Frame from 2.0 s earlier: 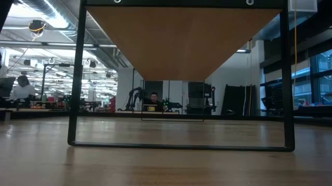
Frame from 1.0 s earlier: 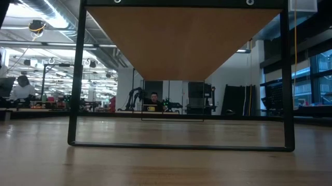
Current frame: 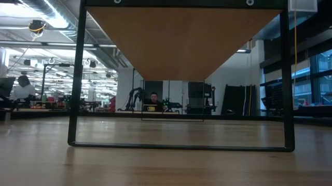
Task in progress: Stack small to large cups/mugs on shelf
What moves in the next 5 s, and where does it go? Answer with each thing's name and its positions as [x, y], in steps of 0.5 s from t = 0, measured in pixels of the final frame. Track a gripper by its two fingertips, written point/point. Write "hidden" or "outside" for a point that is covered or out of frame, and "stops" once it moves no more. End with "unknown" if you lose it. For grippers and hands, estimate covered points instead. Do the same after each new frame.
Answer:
robot's left gripper: outside outside outside outside outside [75, 10]/[72, 5] [82, 35]/[79, 30] [85, 43]/[82, 38] [88, 49]/[85, 44] stops
robot's right gripper: outside outside outside outside outside outside outside outside [273, 23]/[268, 30] stops

